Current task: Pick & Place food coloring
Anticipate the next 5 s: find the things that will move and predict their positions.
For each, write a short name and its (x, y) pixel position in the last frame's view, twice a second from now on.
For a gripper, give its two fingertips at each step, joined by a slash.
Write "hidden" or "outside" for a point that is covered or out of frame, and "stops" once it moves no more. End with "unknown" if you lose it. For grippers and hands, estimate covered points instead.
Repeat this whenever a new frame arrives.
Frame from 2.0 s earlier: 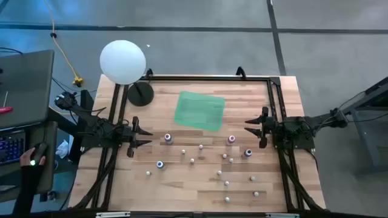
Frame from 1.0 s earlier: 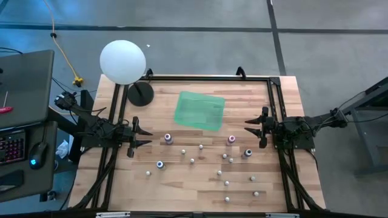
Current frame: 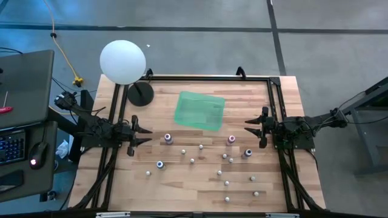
dark purple food coloring bottle: (169, 139) (169, 139) (169, 139) (169, 139) (168, 140) (168, 140) (168, 139) (174, 129) (183, 109) (187, 99) (185, 98)
robot's left gripper: (153, 133)/(152, 138) (152, 129)/(152, 134) (163, 127)/(163, 132) (167, 128)/(167, 133) (167, 125)/(167, 130) (167, 133)/(166, 138) (168, 134)/(168, 138) (173, 127)/(173, 128) (188, 103)/(188, 103) (187, 92)/(187, 92) (185, 90)/(187, 92)
robot's right gripper: (244, 128)/(245, 123) (244, 128)/(245, 122) (244, 128)/(245, 122) (250, 120)/(251, 114) (250, 118)/(250, 112) (230, 121)/(231, 116) (231, 116)/(232, 110) stops

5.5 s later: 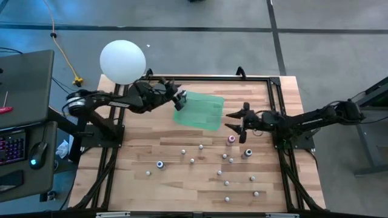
pink food coloring bottle: (230, 140) (230, 140) (230, 140) (226, 134) (210, 108) (193, 101) hidden hidden (191, 98) stops
robot's left gripper: (182, 86)/(185, 90) (175, 89)/(177, 94) stops
robot's right gripper: (224, 124)/(225, 116) (222, 138)/(221, 131) (223, 137)/(223, 133) (221, 134)/(221, 134) (210, 103)/(210, 102) (185, 92)/(185, 92) (185, 89)/(186, 88) (186, 86)/(188, 82) (211, 131)/(212, 126) (235, 151)/(237, 147) (244, 159)/(246, 155)

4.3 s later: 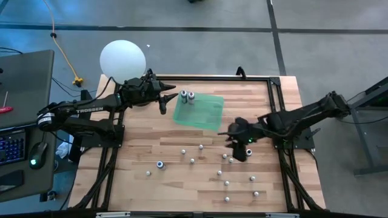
dark green food coloring bottle: (247, 154) hidden hidden hidden hidden hidden hidden (199, 108) (198, 97) hidden hidden
robot's left gripper: (176, 87)/(178, 93) (176, 87)/(178, 93) (176, 87)/(178, 93) (176, 87)/(178, 93) (176, 87)/(178, 93) (176, 87)/(178, 93) (176, 87)/(178, 93) (174, 89)/(175, 96) (167, 108)/(166, 115) (163, 122)/(161, 128) (161, 140)/(158, 146)
robot's right gripper: (226, 147)/(227, 143) (240, 158)/(242, 154) (243, 158)/(245, 154) (246, 155)/(248, 151) (249, 154)/(251, 150) (251, 154)/(252, 153) (225, 139)/(225, 138) (205, 104)/(206, 103) (203, 97)/(203, 95) (197, 97)/(198, 92) (201, 96)/(200, 91)

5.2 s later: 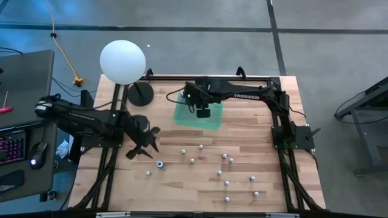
blue food coloring bottle: (161, 165) (165, 160) (170, 156) (178, 144) (190, 124) (203, 103) (204, 99) stops
robot's left gripper: (158, 153)/(153, 158) (162, 163)/(157, 168) (162, 163)/(162, 164) (184, 131)/(184, 132) (205, 108)/(205, 109) (208, 99)/(208, 100) (206, 94)/(206, 95) (205, 93)/(205, 95) (199, 90)/(199, 94) (157, 110)/(157, 114) (150, 139)/(149, 142)
robot's right gripper: (199, 101)/(199, 95) (196, 109)/(196, 103) (197, 111)/(197, 106) (222, 101)/(223, 96) (240, 114)/(243, 110) (230, 123)/(232, 119) (228, 120)/(230, 117) (227, 120)/(229, 116) (219, 124)/(220, 120) (202, 136)/(202, 131) (200, 147)/(199, 143)

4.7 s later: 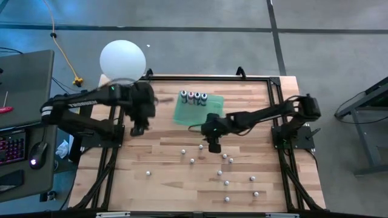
small white cap: (201, 147) (201, 147) (201, 147) hidden hidden hidden hidden hidden hidden (216, 104) (216, 104)
robot's left gripper: (148, 125)/(148, 129) (151, 140)/(150, 144) (151, 140)/(150, 144) (151, 137)/(150, 141) (152, 135)/(151, 139) (152, 135)/(151, 139) (152, 136)/(151, 139) (148, 161)/(146, 164) (148, 172)/(147, 176) (149, 171)/(147, 175) (137, 166)/(137, 170)
robot's right gripper: (203, 140)/(203, 135) (201, 149)/(200, 145) (200, 146)/(199, 142) (200, 123)/(200, 121) (210, 104)/(211, 102) (208, 103)/(210, 100) (207, 105)/(209, 99) (199, 118)/(201, 113) (199, 126)/(200, 120) (198, 130)/(200, 124) (198, 130)/(200, 124)

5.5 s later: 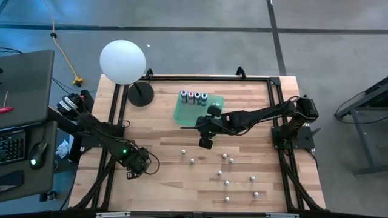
small white cap: (192, 161) (192, 161) (192, 161) (192, 161) (192, 161) (192, 161) (191, 162) (191, 162) (190, 159) (190, 144) (196, 116)
robot's left gripper: (135, 160)/(135, 164) (132, 163)/(131, 167) (132, 164)/(131, 168) (141, 163)/(141, 164) (173, 124)/(173, 127) (184, 106)/(184, 108) (185, 104)/(185, 109) (183, 96)/(184, 103) (183, 95)/(184, 102) (180, 92)/(182, 99) (183, 120)/(181, 126)
robot's right gripper: (198, 130)/(200, 124) (198, 130)/(200, 124) (198, 130)/(200, 125) (198, 129)/(199, 123) (200, 128)/(201, 122) (196, 149)/(196, 144) (191, 159)/(190, 154) (192, 162)/(190, 157) (190, 162)/(188, 158) (187, 151)/(187, 149) (196, 110)/(197, 108)

